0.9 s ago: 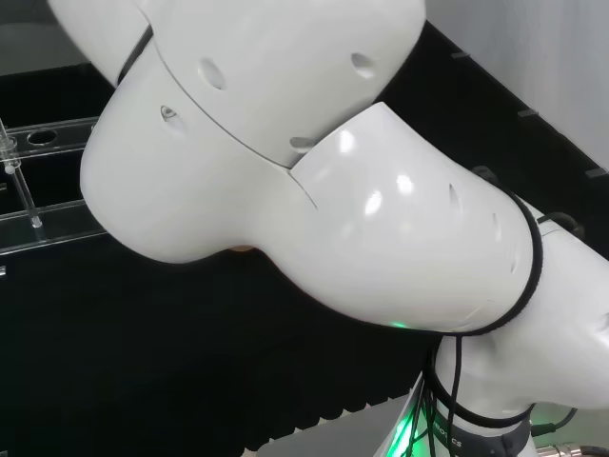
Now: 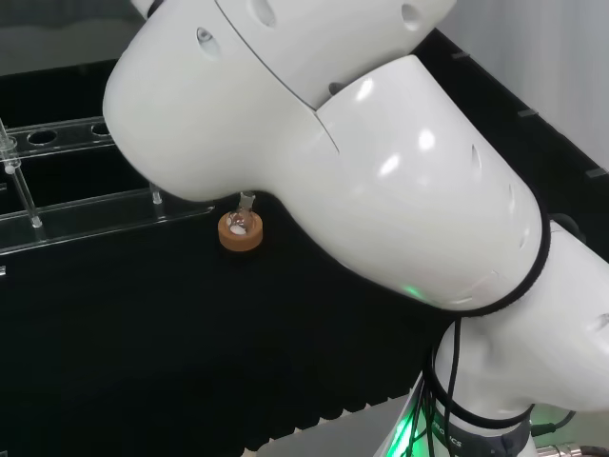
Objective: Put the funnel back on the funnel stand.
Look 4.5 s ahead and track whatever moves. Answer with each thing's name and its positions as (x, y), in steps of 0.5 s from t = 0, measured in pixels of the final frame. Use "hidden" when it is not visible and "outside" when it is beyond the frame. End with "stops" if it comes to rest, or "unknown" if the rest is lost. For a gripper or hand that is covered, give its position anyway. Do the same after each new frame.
robot's hand: (209, 43) (188, 46) (174, 52) (174, 52) (170, 59) (165, 69) (170, 80) (166, 91) (161, 88) (160, 74)

